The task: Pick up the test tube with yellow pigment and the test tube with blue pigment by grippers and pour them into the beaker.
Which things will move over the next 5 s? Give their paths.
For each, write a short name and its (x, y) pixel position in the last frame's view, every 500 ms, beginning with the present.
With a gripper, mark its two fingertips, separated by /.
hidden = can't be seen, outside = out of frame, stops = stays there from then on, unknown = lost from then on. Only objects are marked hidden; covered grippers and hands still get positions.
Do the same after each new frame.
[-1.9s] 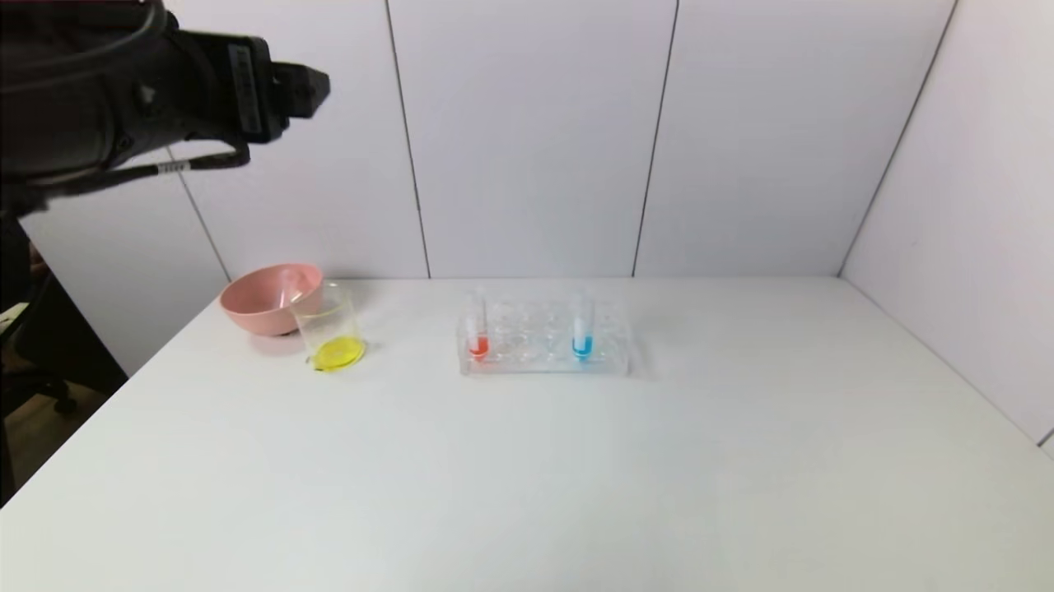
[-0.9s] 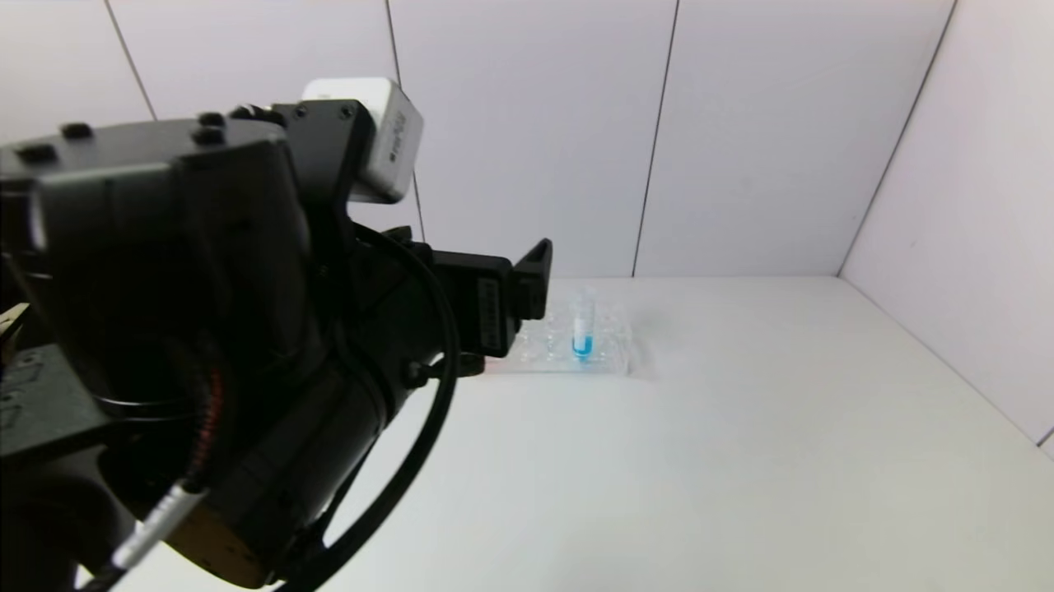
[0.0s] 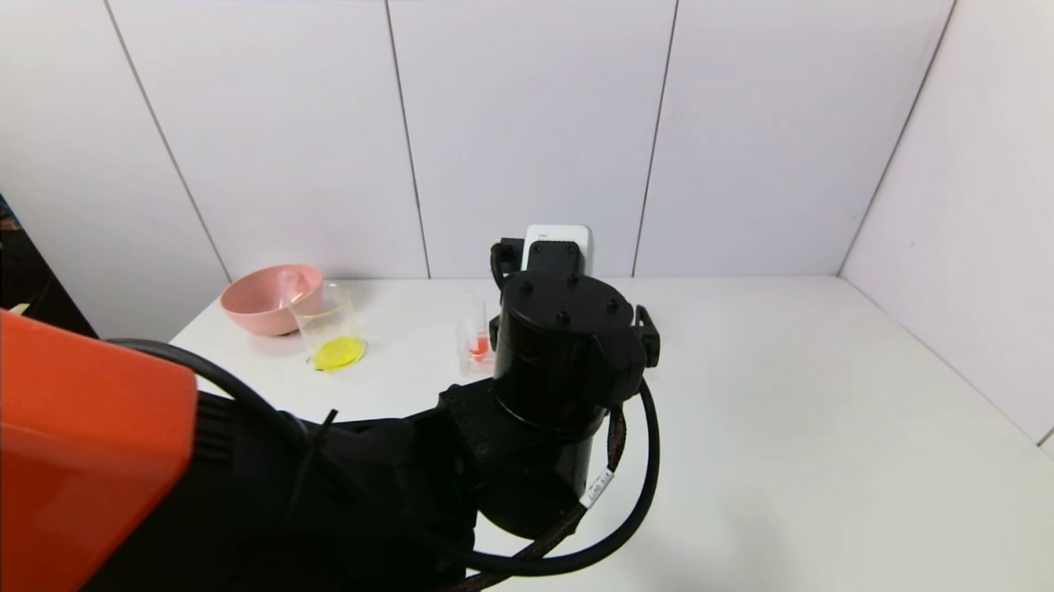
robot's left gripper: (535, 301)/(641, 304) (547, 303)/(637, 305) (551, 299)/(630, 300) (543, 300)/(615, 301) (544, 299)/(613, 301) (544, 299)/(612, 300) (548, 292)/(616, 293) (553, 291)/(617, 293) (578, 291)/(598, 291) (578, 291)/(597, 291) (580, 283)/(600, 283)

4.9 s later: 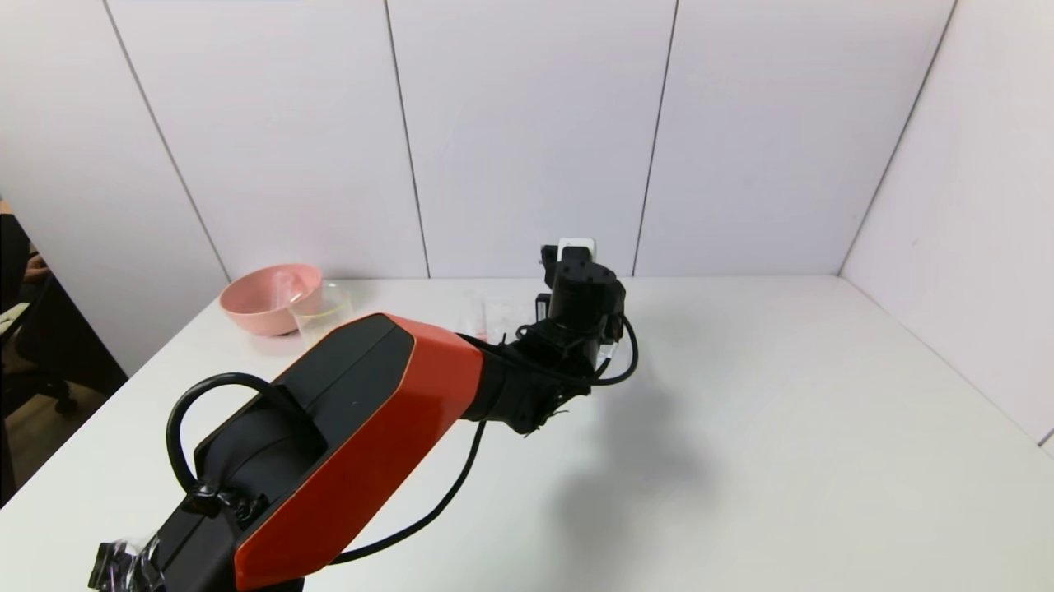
test tube with blue pigment: hidden hidden hidden hidden hidden hidden (306, 120) (211, 171) (209, 210) (214, 247) (221, 277)
robot's left gripper: (579, 284)/(599, 284) (587, 267)/(608, 268) (594, 247)/(616, 248) (585, 198)/(608, 199) (524, 109)/(549, 107) (406, 60)/(431, 60) (302, 74)/(324, 74) (219, 132)/(240, 135) (212, 185)/(229, 194) (243, 222)/(254, 236) (253, 256)/(260, 272)

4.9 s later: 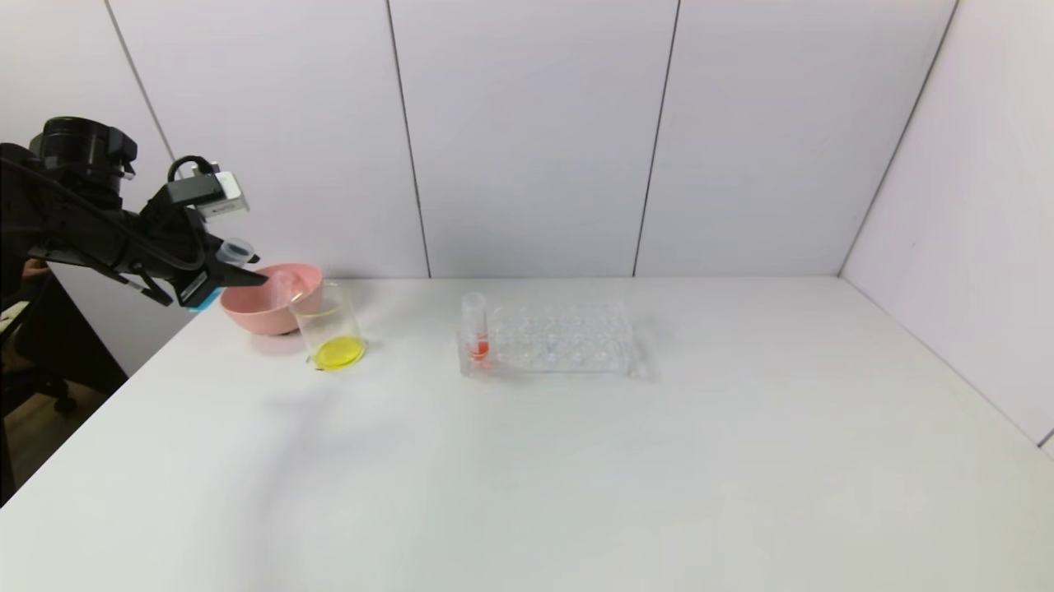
test tube with blue pigment: (221, 276) (226, 282) (232, 289) (233, 294) (233, 298) (235, 299) (237, 299) (239, 301) (240, 304) stops
robot's left gripper: (252, 254)/(260, 269) (269, 257)/(276, 272) (267, 266)/(272, 282) (269, 282)/(272, 299) (271, 285)/(273, 302) (272, 286)/(274, 303) (274, 285)/(276, 302) (271, 287)/(274, 304) (266, 289)/(269, 306) (270, 292)/(273, 309) (274, 293)/(277, 310)

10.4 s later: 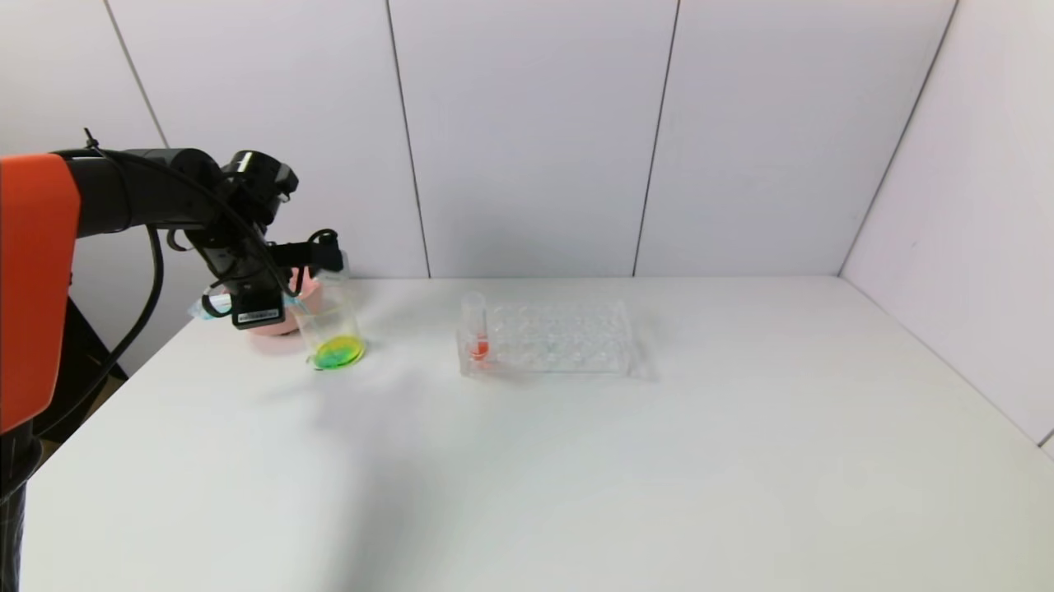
test tube with blue pigment: (249, 306) (249, 304) (249, 304) (249, 302) (248, 301) (242, 298) (258, 269) (281, 234) (283, 225) (276, 230) (268, 240)
robot's left gripper: (272, 291)/(275, 308) (272, 291)/(275, 308) (272, 290)/(274, 307) (270, 288)/(272, 306) (271, 287)/(273, 304) (266, 280)/(273, 296) (284, 225)/(297, 231) (292, 187)/(306, 188) (294, 194)/(308, 196) (286, 199)/(300, 200) (276, 208)/(290, 209)

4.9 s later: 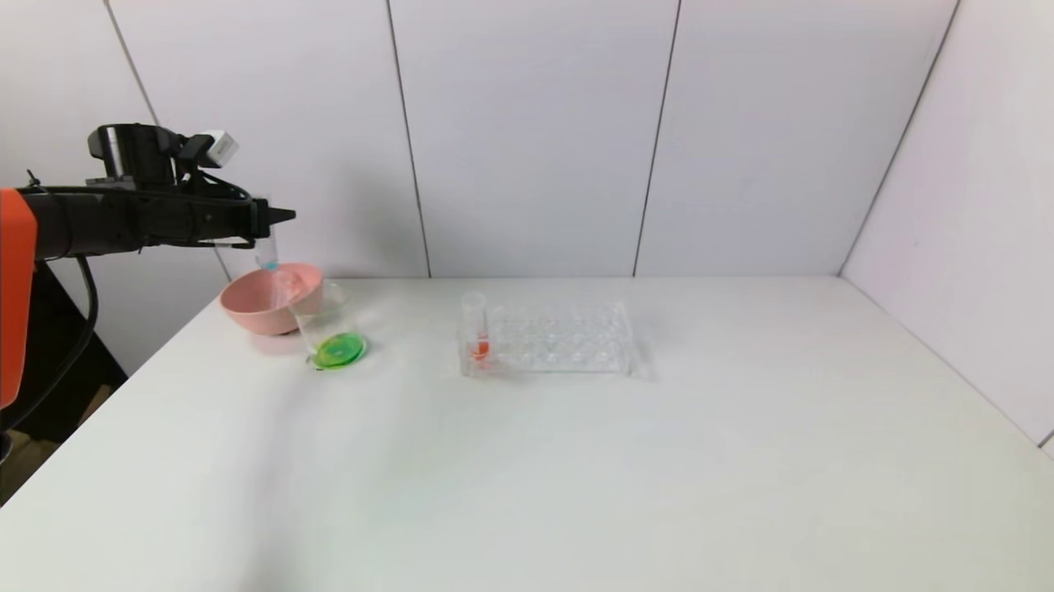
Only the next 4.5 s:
test tube with blue pigment: (263, 233) (279, 260) (282, 273) (282, 282) stops
robot's left gripper: (275, 203)/(289, 205) (285, 227)/(299, 228) (293, 244)/(307, 245) (282, 242)/(320, 245) (268, 197)/(315, 204) outside outside outside outside outside

